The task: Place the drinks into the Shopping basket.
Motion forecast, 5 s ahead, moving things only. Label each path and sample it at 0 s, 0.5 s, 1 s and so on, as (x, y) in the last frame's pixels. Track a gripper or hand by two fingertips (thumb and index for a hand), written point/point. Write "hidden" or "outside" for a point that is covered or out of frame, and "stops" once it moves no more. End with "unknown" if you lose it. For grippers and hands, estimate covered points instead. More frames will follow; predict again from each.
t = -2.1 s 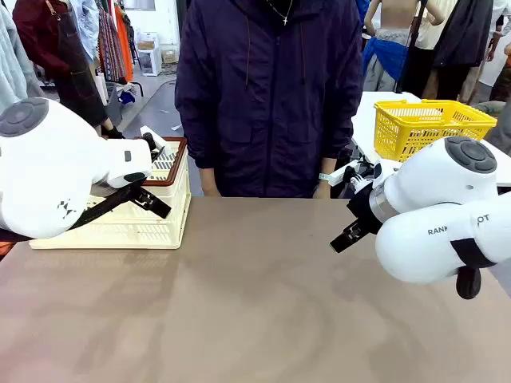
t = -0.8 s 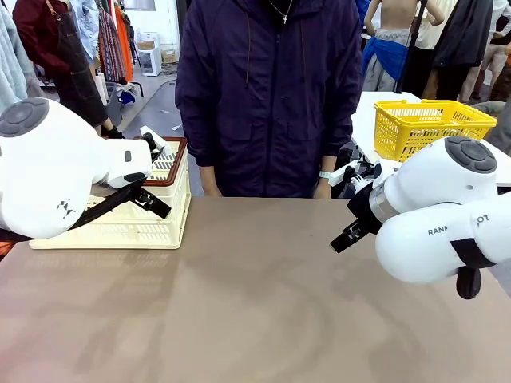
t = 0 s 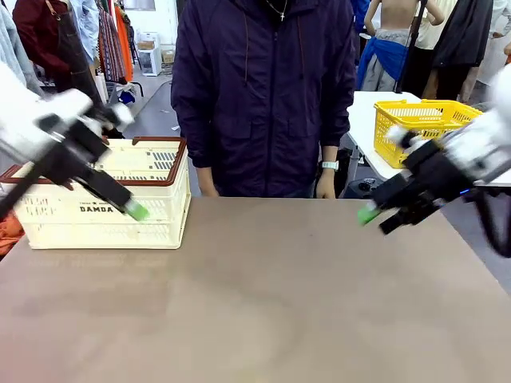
blue Pocari Sweat can: hidden hidden hidden (431, 95) (363, 211) (342, 284) (347, 301) stops
hand on the left: (220, 204)/(212, 216) (222, 205)/(214, 218) (223, 205)/(215, 218) (216, 202)/(208, 214) (215, 200)/(209, 211) (213, 198)/(208, 209) (207, 199)/(201, 210) outside outside outside outside
hand on the right: (318, 199)/(325, 209) (368, 157)/(378, 163) (412, 118)/(423, 117) (429, 88)/(439, 77) (355, 193)/(378, 203) (328, 263)/(361, 281) (309, 225)/(326, 234) (295, 191)/(300, 196) (293, 197)/(300, 206) (294, 198)/(301, 207) (308, 186)/(313, 191)
robot's left gripper: (135, 211)/(122, 205) outside outside outside outside outside outside outside outside (164, 151)/(135, 176) (228, 175)/(194, 201)
robot's right gripper: (389, 227)/(368, 212) outside outside outside stops

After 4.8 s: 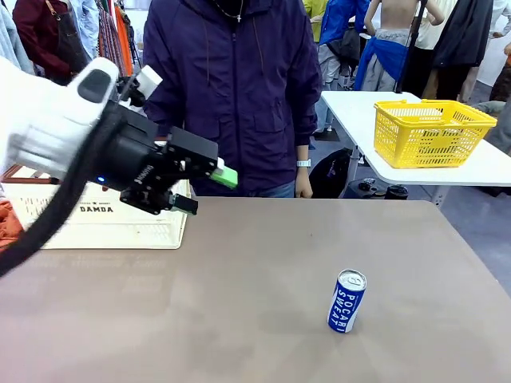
blue Pocari Sweat can: (347, 301) (347, 301) (347, 301) (347, 301) (347, 301) (346, 301) (345, 301) (345, 298) (334, 270) (149, 241) (97, 262)
green soda can: hidden hidden hidden hidden hidden (443, 71) (415, 49) hidden (414, 244) (422, 284) (422, 284)
hand on the left: outside (227, 202)/(220, 215) outside outside outside (226, 202)/(218, 214) (224, 201)/(216, 212) (221, 198)/(214, 208) (218, 191)/(212, 198) stops
hand on the right: (298, 195)/(304, 200) (322, 173)/(326, 177) (396, 113)/(414, 109) (420, 121)/(433, 121) (430, 93)/(443, 86) (433, 68)/(448, 55) (404, 50)/(430, 41) outside (410, 252)/(436, 243) (418, 292)/(449, 284) (414, 291)/(455, 289)
robot's left gripper: (232, 179)/(196, 203) (232, 177)/(196, 200) (323, 216)/(274, 232) (370, 264)/(317, 262) (378, 283)/(327, 276) (372, 285)/(325, 277) (365, 296)/(324, 287) (359, 296)/(331, 289) (353, 266)/(324, 258) (174, 231)/(141, 228) (113, 249)/(78, 254)

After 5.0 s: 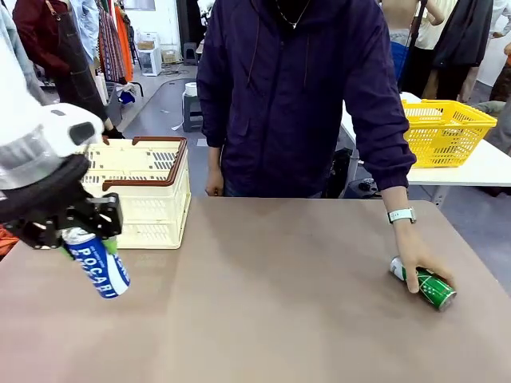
blue Pocari Sweat can: (97, 262) (90, 196) (84, 130) (94, 121) (107, 132) (114, 168) (119, 190) (123, 200) (127, 211) stops
hand on the left: (221, 192)/(214, 195) (219, 193)/(212, 198) (217, 194)/(210, 201) (206, 196)/(201, 205) (197, 198)/(192, 209) (199, 199)/(193, 210) (211, 199)/(203, 212) (229, 200)/(221, 213) (248, 202)/(240, 214) (248, 202)/(240, 214) (246, 197)/(239, 209)
hand on the right: (414, 291)/(455, 289) (382, 249)/(414, 248) (351, 207)/(373, 208) (323, 198)/(336, 201) (303, 197)/(309, 202) (312, 196)/(320, 198) (342, 176)/(344, 184) (393, 152)/(401, 157) (444, 129)/(459, 130) (447, 99)/(466, 95) (425, 89)/(443, 88)
robot's left gripper: (113, 249)/(78, 254) (121, 235)/(87, 238) (84, 119)/(54, 125) (117, 120)/(92, 124) (117, 123)/(93, 128) (122, 165)/(99, 169) (128, 181)/(106, 186) (132, 194)/(111, 198) (136, 188)/(106, 193) (134, 174)/(99, 181) (101, 111)/(60, 125)

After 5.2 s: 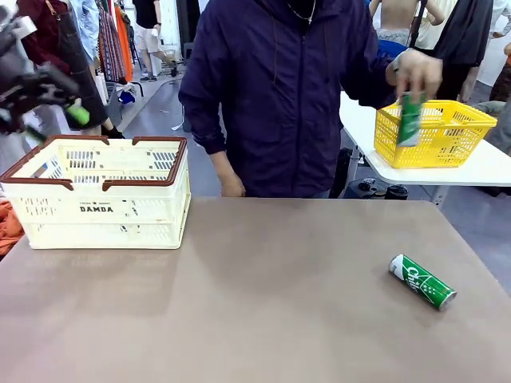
green soda can: (410, 120) (291, 139) (259, 119) (261, 100) (262, 87) (259, 93) (260, 97) (258, 106) (257, 112) stops
hand on the left: (244, 192)/(238, 203) (267, 142)/(263, 158) (257, 126)/(262, 136) (256, 102)/(265, 118) (254, 82)/(269, 102) (250, 82)/(274, 95) (254, 85)/(275, 102) (249, 93)/(271, 114) (247, 99)/(271, 121) (247, 97)/(271, 120) (244, 96)/(268, 117)
hand on the right: (400, 97)/(416, 101) (287, 124)/(301, 128) (260, 95)/(255, 111) (270, 81)/(254, 90) (278, 82)/(256, 87) (288, 144)/(281, 157) (316, 201)/(323, 213) (309, 201)/(315, 214) (312, 203)/(319, 216) stops
robot's left gripper: (80, 123)/(43, 142) outside outside outside stops
robot's right gripper: outside outside outside outside outside outside outside/(507, 174) (437, 244)/(406, 241) (439, 246)/(408, 243) (442, 266)/(413, 270) (439, 279)/(410, 284)

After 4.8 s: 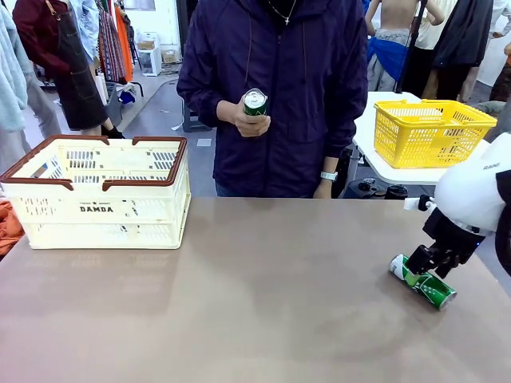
green soda can: (422, 282) (422, 282) (422, 282) (422, 282) (423, 281) (428, 270) (444, 242) (434, 238) (359, 236) (380, 233) (409, 232)
green soda can: (254, 110) (253, 109) (253, 110) (253, 111) (253, 111) (251, 113) (243, 132) (220, 198) (196, 270) (187, 299) (187, 298)
hand on the left: (245, 97)/(269, 118) (244, 96)/(267, 117) (244, 96)/(267, 117) (244, 97)/(267, 118) (243, 97)/(267, 119) (241, 100)/(264, 121) (237, 124)/(249, 144) (232, 192)/(205, 212) (208, 276)/(173, 276) (199, 310)/(158, 304) (210, 293)/(163, 295)
robot's right gripper: (440, 275)/(411, 280) (438, 281)/(408, 286) (428, 272)/(404, 283) (426, 274)/(405, 288) (421, 281)/(409, 289) (425, 272)/(410, 278) (446, 241)/(423, 240) (434, 240)/(412, 239) (325, 240)/(303, 239) (396, 234)/(373, 230) (408, 234)/(384, 230)

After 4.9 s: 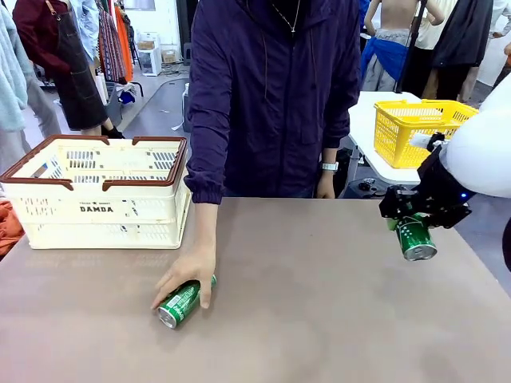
green soda can: (412, 231) (397, 235) (375, 239) (317, 251) (265, 269) (257, 280) (262, 279) stops
hand on the left: (204, 307)/(152, 308) (231, 236)/(205, 242) (239, 183)/(234, 194) (198, 195)/(192, 205) outside outside outside (210, 200)/(203, 211) (224, 199)/(217, 211) (227, 200)/(219, 212) (229, 201)/(221, 213)
hand on the right: (317, 198)/(324, 208) (310, 200)/(317, 211) (301, 201)/(307, 213) (288, 200)/(295, 212) outside (290, 198)/(296, 209) (295, 197)/(302, 208) (303, 197)/(309, 208) outside outside (384, 118)/(385, 132)
robot's right gripper: (412, 232)/(389, 228) (366, 242)/(343, 240) (387, 238)/(363, 235) (312, 249)/(289, 249) (272, 275)/(250, 276) (269, 282)/(249, 284) (277, 276)/(242, 280) (279, 271)/(242, 274) (286, 252)/(248, 254) (378, 214)/(344, 196) outside

